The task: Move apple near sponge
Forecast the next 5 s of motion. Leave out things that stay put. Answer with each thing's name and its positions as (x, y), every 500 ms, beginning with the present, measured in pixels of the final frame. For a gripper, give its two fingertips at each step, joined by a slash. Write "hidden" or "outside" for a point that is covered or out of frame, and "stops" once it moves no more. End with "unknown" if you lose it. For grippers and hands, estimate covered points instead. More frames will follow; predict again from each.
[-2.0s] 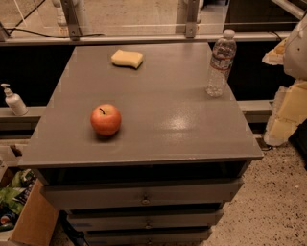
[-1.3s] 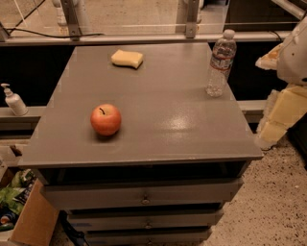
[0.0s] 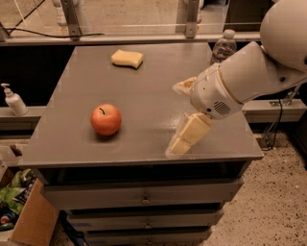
red apple: (106, 120) (106, 120) (106, 120) (106, 120) (106, 120) (106, 120) (106, 120) (107, 118) (115, 112) (126, 96) (126, 88)
robot gripper with yellow fingers: (170, 154)/(174, 88) (169, 156)/(174, 89) (159, 155)/(166, 91) (140, 153)/(150, 93) (123, 148)/(136, 95) (108, 143)/(123, 96) (93, 138)/(110, 97) (93, 129)/(104, 104) (102, 122)/(113, 98) (112, 104)/(123, 82) (112, 97)/(124, 75)

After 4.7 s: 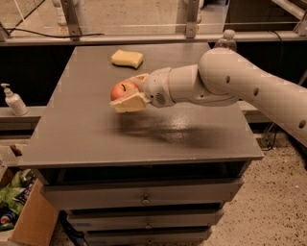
red apple: (126, 96) (126, 85) (129, 71) (132, 58) (131, 53) (134, 52) (139, 56) (142, 61) (141, 65) stops
robot gripper with yellow fingers: (112, 104)/(123, 82) (112, 93)/(124, 72) (115, 78)/(128, 58) (118, 64)/(132, 46) (118, 59)/(133, 42) (121, 58)/(135, 42) (126, 61)/(141, 45) (130, 66)/(145, 50) (128, 70)/(143, 55) stops

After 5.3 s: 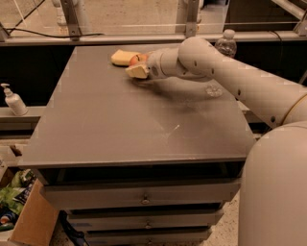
robot gripper with yellow fingers: (126, 71)/(142, 55) (120, 80)/(149, 52) (119, 82)/(154, 50) (125, 85)/(160, 52) (131, 91)/(166, 56) (144, 100)/(173, 62) (159, 105)/(179, 67) (172, 108)/(180, 71) (181, 113)/(174, 78) (183, 115)/(174, 78) (185, 116)/(174, 78)

